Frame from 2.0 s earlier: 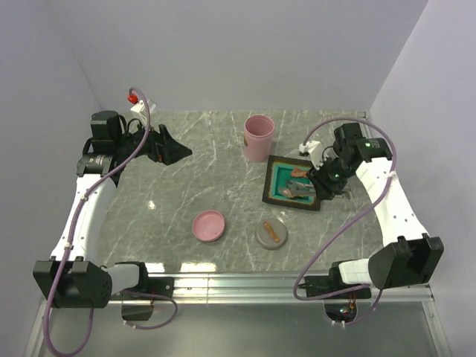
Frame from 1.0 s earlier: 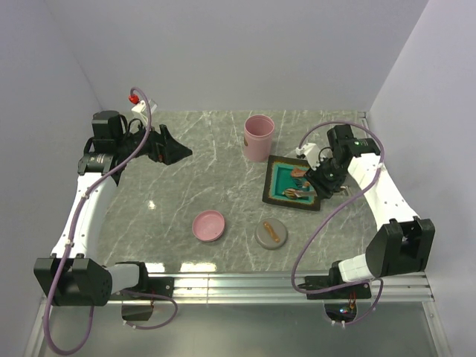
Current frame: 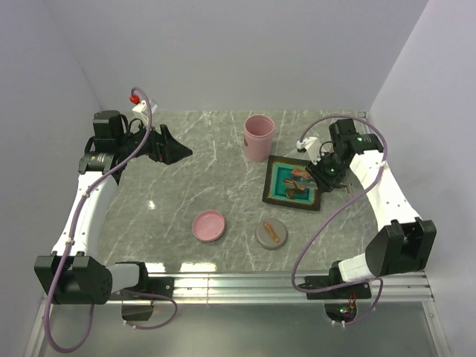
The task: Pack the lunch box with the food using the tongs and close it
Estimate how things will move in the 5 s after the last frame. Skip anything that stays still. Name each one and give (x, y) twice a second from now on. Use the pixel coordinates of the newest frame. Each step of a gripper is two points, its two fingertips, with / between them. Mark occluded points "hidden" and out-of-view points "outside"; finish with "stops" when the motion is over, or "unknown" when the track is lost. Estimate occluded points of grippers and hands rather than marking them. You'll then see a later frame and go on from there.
metal tongs: (314, 183) (335, 150) (368, 144) (373, 157) (368, 150) (354, 161) (328, 196) (330, 191) (331, 191) (323, 193) (321, 193)
striped meat slice: (293, 184) (309, 141) (341, 134) (344, 147) hidden hidden hidden hidden hidden hidden hidden
robot's right gripper: (320, 191)/(325, 185) (339, 158)/(346, 153) (368, 150)/(375, 146) (370, 163)/(378, 159) (372, 164)/(382, 160) (346, 165)/(353, 158) (332, 204)/(336, 198) (334, 197)/(338, 191) (332, 199)/(337, 192) (328, 200)/(332, 194) (327, 200)/(330, 196)

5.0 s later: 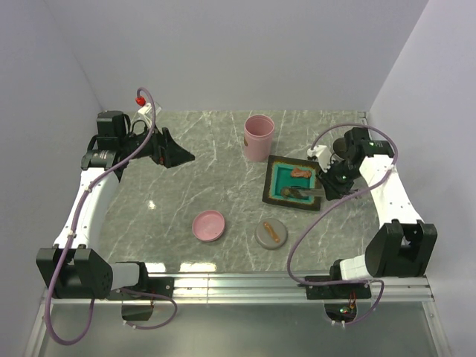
metal tongs: (321, 193) (338, 172) (372, 152) (380, 155) (375, 156) (369, 150) (334, 161) (333, 171) (329, 171) (328, 172) (330, 177)
dark brown curled shrimp: (289, 192) (304, 164) (337, 135) (347, 141) hidden hidden hidden hidden hidden hidden hidden
robot's right gripper: (327, 198)/(330, 194) (339, 177)/(342, 173) (380, 158)/(385, 155) (382, 164)/(387, 161) (381, 167)/(389, 163) (369, 160)/(377, 154) (337, 171)/(344, 164) (334, 178)/(340, 171) (332, 179)/(338, 171) (332, 179)/(338, 172) (334, 186)/(339, 180)

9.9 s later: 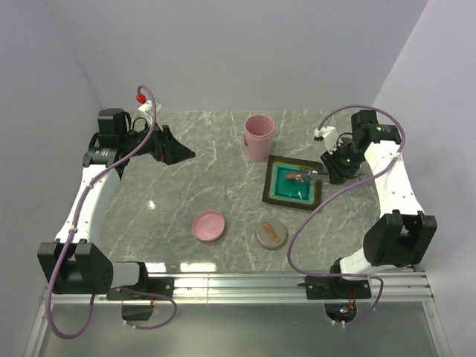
metal tongs: (329, 176) (335, 170) (350, 160) (379, 158) (385, 158) (381, 157) (380, 152) (338, 145) (259, 151) (217, 160) (202, 175)
orange-brown chicken piece: (295, 176) (299, 166) (315, 149) (346, 139) (352, 143) (349, 148) hidden hidden hidden hidden hidden
robot's left gripper: (183, 146)/(195, 153) (183, 146)/(195, 153) (183, 146)/(194, 153) (183, 145)/(194, 154) (183, 146)/(194, 155) (180, 145)/(192, 154) (181, 146)/(192, 154) (181, 147)/(192, 154) (167, 138)/(178, 139) (163, 137)/(174, 137) (161, 139)/(173, 138)
robot's right gripper: (332, 182)/(336, 177) (336, 176)/(341, 170) (348, 170)/(355, 164) (382, 163)/(391, 159) (383, 164)/(391, 161) (380, 166)/(387, 163) (378, 161)/(389, 157) (340, 146)/(349, 139) (257, 162)/(262, 155) (219, 166)/(224, 161) (207, 185)/(214, 179)

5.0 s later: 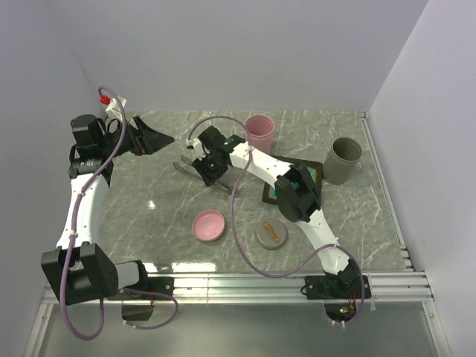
round pink lid: (208, 225) (208, 225) (208, 225) (208, 225) (208, 225) (208, 225) (208, 225) (206, 214) (211, 165) (215, 120) (205, 127)
robot's left gripper: (161, 139)/(173, 138) (161, 139)/(173, 139) (157, 139)/(171, 138) (156, 155)/(172, 163) (162, 166)/(175, 178) (162, 161)/(176, 171) (163, 162)/(176, 171) (163, 162)/(176, 171) (155, 139)/(166, 144) (159, 138)/(160, 129) (168, 133)/(165, 127)
robot's right gripper: (207, 185)/(214, 179) (203, 192)/(217, 179) (197, 173)/(213, 158) (239, 169)/(255, 152) (253, 228)/(255, 202) (227, 245)/(217, 228) (223, 240)/(216, 231) (217, 237)/(217, 237) (211, 175)/(211, 175) (210, 136)/(210, 136) (197, 148)/(197, 148)

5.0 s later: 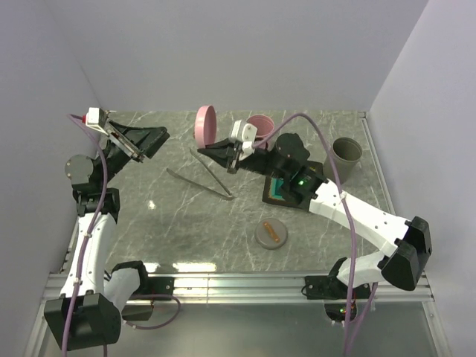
round pink lid: (205, 127) (196, 127) (192, 129) (190, 129) (190, 129) (194, 127) (205, 104) (232, 98) (247, 105) (253, 112) (259, 120)
robot's left gripper: (167, 133)/(164, 127) (178, 136)/(174, 134) (182, 134)/(179, 131) (182, 132)/(179, 130) (180, 130)/(180, 130) (184, 128)/(184, 128) (192, 101)/(192, 101) (227, 95)/(227, 95) (243, 109)/(243, 109) (253, 116)/(253, 116) (259, 119)/(259, 119)
robot's right gripper: (199, 147)/(199, 147) (187, 148)/(187, 148) (183, 151)/(183, 151) (180, 152)/(180, 152) (180, 152)/(180, 152) (186, 156)/(188, 149) (224, 149)/(240, 124) (270, 150)/(290, 133) (294, 156)/(314, 145) (299, 154)/(320, 145) (302, 155)/(323, 146)

